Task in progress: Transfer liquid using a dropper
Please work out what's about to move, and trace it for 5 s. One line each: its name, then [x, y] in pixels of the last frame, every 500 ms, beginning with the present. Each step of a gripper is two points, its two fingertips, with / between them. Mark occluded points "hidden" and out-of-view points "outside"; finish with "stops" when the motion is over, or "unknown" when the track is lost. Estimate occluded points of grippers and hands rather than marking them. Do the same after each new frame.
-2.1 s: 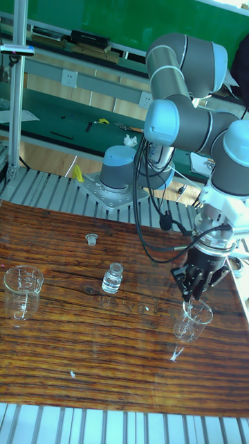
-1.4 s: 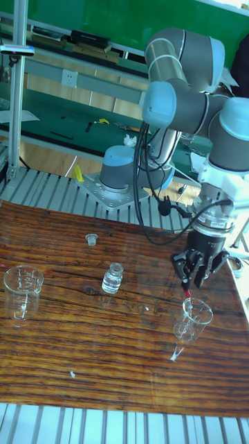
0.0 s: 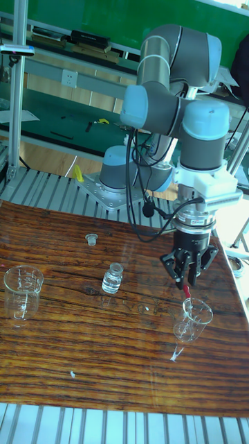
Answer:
black two-finger gripper: [180, 289]/[193, 285] [181, 291]/[193, 287] [181, 293]/[193, 288] [182, 295]/[193, 290] [182, 293]/[194, 288] [183, 292]/[194, 288] [182, 293]/[194, 289] [182, 294]/[193, 290] [183, 294]/[193, 291] [184, 295]/[192, 292] [186, 296]/[192, 293]

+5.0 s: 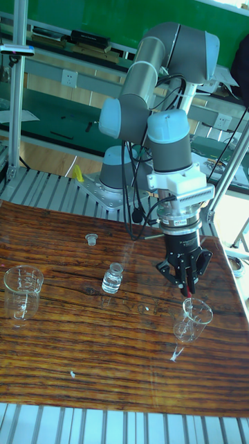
glass dropper with red bulb: [191, 310] [191, 310] [192, 310] [194, 309] [196, 308] [197, 306] [198, 304] [200, 302] [202, 301] [202, 299] [200, 295]
black two-finger gripper: [186, 296]/[192, 293] [187, 296]/[193, 293] [188, 296]/[195, 293] [191, 295]/[198, 293] [194, 294]/[201, 292] [196, 292]/[202, 290] [198, 289]/[204, 288] [200, 287]/[206, 286] [203, 286]/[208, 285] [203, 284]/[208, 283] [202, 280]/[207, 280]

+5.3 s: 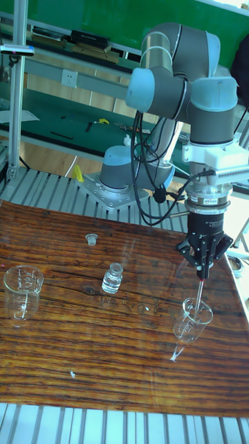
glass dropper with red bulb: [200, 293] [201, 286] [203, 279] [203, 279] [203, 278] [203, 278] [203, 281] [202, 285] [199, 283] [197, 282] [195, 280]
black two-finger gripper: [201, 278]/[206, 278] [202, 270]/[208, 270] [204, 263]/[209, 263] [204, 262]/[209, 262] [204, 261]/[209, 261] [204, 261]/[209, 260] [203, 264]/[209, 264] [203, 267]/[208, 267] [201, 266]/[206, 266] [199, 265]/[204, 265] [196, 263]/[202, 263]

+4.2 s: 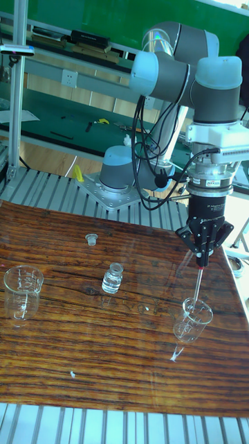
glass dropper with red bulb: [198, 283] [196, 281] [195, 280] [192, 277] [184, 268] [177, 259] [158, 251] [122, 242] [96, 243] [81, 247] [99, 247]
black two-finger gripper: [200, 266]/[205, 266] [198, 264]/[203, 264] [195, 262]/[201, 263] [193, 259]/[198, 260] [186, 250]/[191, 250] [179, 240]/[183, 241] [161, 232]/[166, 232] [129, 224]/[133, 224] [106, 225]/[109, 225] [91, 228]/[94, 228] [106, 229]/[110, 229]

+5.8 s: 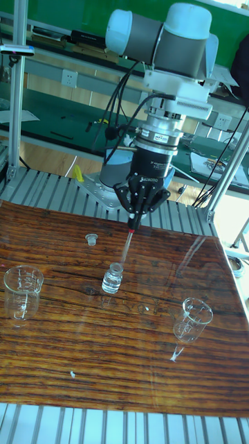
glass dropper with red bulb: [127, 247] [121, 247] [111, 251] [107, 250] [106, 246] [79, 244] [52, 243] [29, 246] [28, 252] [27, 257] [29, 265]
black two-finger gripper: [131, 229]/[135, 229] [124, 228]/[129, 228] [113, 231]/[119, 231] [109, 231]/[115, 231] [109, 228]/[114, 228] [81, 224]/[86, 224] [53, 223]/[58, 222] [30, 226]/[35, 226] [27, 233]/[33, 232] [25, 239]/[31, 239] [27, 247]/[32, 246]

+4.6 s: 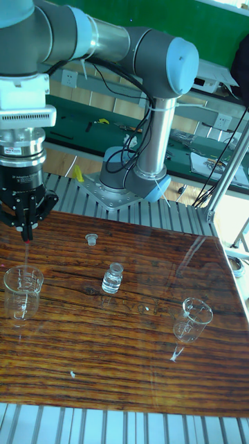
glass dropper with red bulb: [26, 258] [30, 266] [28, 270] [26, 274] [24, 279] [25, 280] [25, 282] [25, 283] [23, 283] [20, 283] [18, 282]
black two-finger gripper: [25, 241]/[31, 240] [27, 249]/[33, 248] [25, 254]/[30, 252] [23, 258]/[28, 257] [21, 263]/[26, 262] [21, 265]/[27, 264] [22, 267]/[28, 266] [22, 268]/[27, 266] [16, 266]/[30, 262] [9, 264]/[32, 257] [5, 263]/[34, 254]

